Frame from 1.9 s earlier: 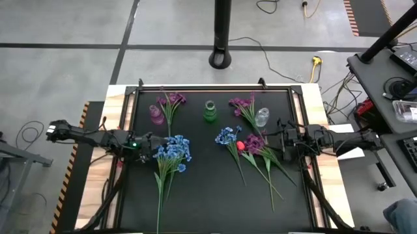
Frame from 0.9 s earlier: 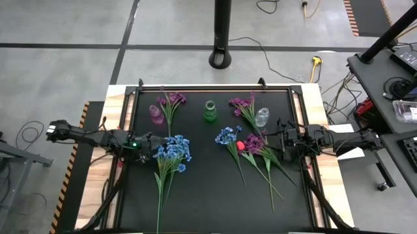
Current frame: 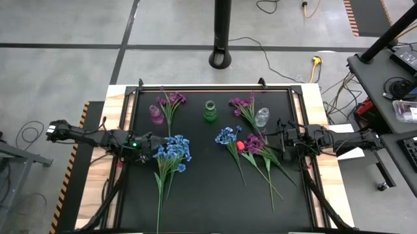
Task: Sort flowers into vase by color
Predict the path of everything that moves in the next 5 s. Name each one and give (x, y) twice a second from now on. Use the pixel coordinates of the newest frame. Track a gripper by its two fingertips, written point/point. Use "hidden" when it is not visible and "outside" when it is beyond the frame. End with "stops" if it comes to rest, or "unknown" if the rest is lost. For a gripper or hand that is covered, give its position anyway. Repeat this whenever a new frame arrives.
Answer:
left gripper: (169, 141)/(169, 143) (169, 141)/(169, 143) (169, 138)/(169, 140) (168, 140)/(168, 141) (164, 148)/(163, 150) (164, 154)/(163, 156) (172, 155)/(172, 157) (180, 153)/(179, 155) (186, 150)/(185, 152) stops
right gripper: (263, 134)/(263, 136) (263, 134)/(263, 136) (261, 133)/(262, 140) (259, 133)/(259, 144) (256, 133)/(257, 144) (249, 134)/(251, 146) (237, 138)/(240, 150) (229, 140)/(233, 153) (225, 143)/(232, 155) (228, 146)/(232, 156) (230, 151)/(232, 154)

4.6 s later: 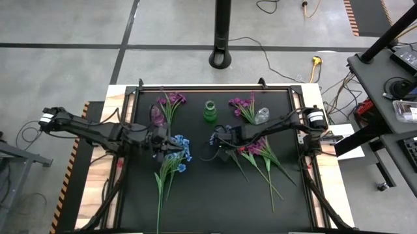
small blue flower bunch: (229, 148) (229, 148) (227, 146) (213, 136) (220, 88) (222, 77) (217, 85) (217, 94) stops
left gripper: (184, 148)/(183, 150) (184, 149)/(184, 151) (188, 150)/(187, 151) (188, 150)/(188, 151) (188, 150)/(188, 151) (188, 150)/(188, 151) (188, 150)/(188, 151) (188, 150)/(188, 151) (190, 152)/(190, 154) (188, 155)/(187, 157) (183, 157)/(182, 159)
right gripper: (228, 147)/(233, 156) (231, 151)/(232, 153) (229, 149)/(231, 151) (214, 137)/(215, 139) (216, 94)/(216, 96) (217, 82)/(218, 84) (213, 88)/(214, 90) (214, 95)/(213, 100) (219, 93)/(215, 105) (227, 91)/(222, 106) (240, 111)/(236, 125)

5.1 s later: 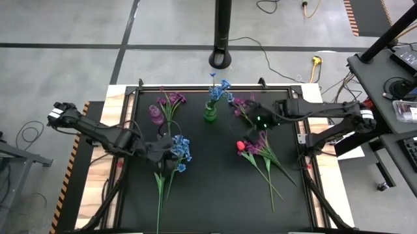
red tulip: (257, 167) (257, 167) (257, 167) (256, 168) (253, 169) (248, 168) (238, 158) (229, 148) (231, 135) (242, 113) (275, 82)
left gripper: (182, 158)/(181, 160) (183, 160)/(183, 162) (186, 159)/(186, 161) (187, 157)/(187, 159) (187, 155)/(187, 157) (187, 153)/(187, 154) (186, 151)/(186, 153) (186, 150)/(186, 152) (190, 153)/(190, 155) (201, 162)/(201, 164) (192, 150)/(193, 152)
right gripper: (242, 115)/(239, 129) (254, 142)/(249, 155) (257, 157)/(250, 167) (253, 161)/(247, 168) (247, 164)/(244, 168) (241, 164)/(240, 166) (235, 158)/(235, 160) (230, 152)/(230, 154) (229, 140)/(229, 142) (242, 121)/(241, 123) (270, 87)/(269, 88)

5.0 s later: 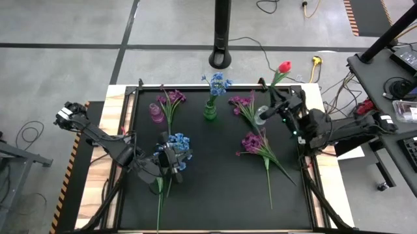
red tulip: (275, 82) (279, 81) (277, 85) (273, 93) (270, 102) (268, 109) stops
right gripper: (270, 87)/(269, 88) (277, 86)/(275, 87) (275, 87)/(274, 88) (273, 92)/(270, 93) (273, 99)/(265, 103) (274, 107)/(260, 114) (269, 121)/(256, 129) (264, 129)/(253, 140) (270, 143)/(260, 153) (274, 154)/(266, 162) (268, 161)/(262, 167)

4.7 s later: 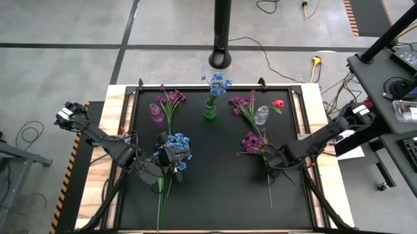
purple flower bunch: (264, 153) (252, 157) (241, 161) (228, 166) (212, 173) (208, 169) (195, 155) (168, 116) (144, 84) stops
left gripper: (191, 151)/(192, 153) (199, 157)/(199, 164) (207, 163)/(206, 175) (213, 168)/(212, 183) (213, 166)/(212, 180) (213, 170)/(213, 174) (199, 160)/(200, 161) (171, 125)/(172, 127) (148, 94)/(149, 95) stops
right gripper: (275, 158)/(268, 165) (263, 162)/(258, 168) (250, 167)/(248, 170) (237, 171)/(237, 173) (220, 173)/(220, 175) (218, 169)/(218, 175) (221, 160)/(219, 176) (225, 152)/(221, 167) (224, 148)/(221, 163) stops

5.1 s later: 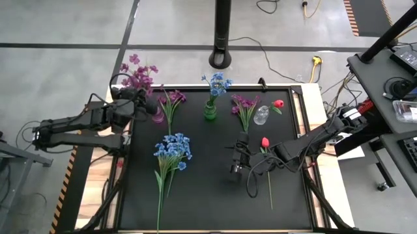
purple flower bunch: (142, 81) (144, 86) (147, 90) stops
left gripper: (146, 92)/(147, 93) (146, 94)/(150, 98) (146, 96)/(153, 102) (145, 98)/(154, 108) (147, 109)/(154, 121) (151, 141)/(151, 153) (157, 168)/(154, 179) (164, 178)/(156, 186) (166, 184)/(155, 189) (165, 189)/(157, 191) (162, 188)/(159, 189)
right gripper: (224, 148)/(221, 163) (224, 147)/(221, 163) (223, 147)/(220, 163) (223, 148)/(220, 164) (227, 148)/(223, 164) (231, 149)/(227, 164) (233, 150)/(230, 165) (236, 153)/(233, 167) (243, 159)/(241, 171) (248, 162)/(245, 174) (248, 162)/(245, 174)

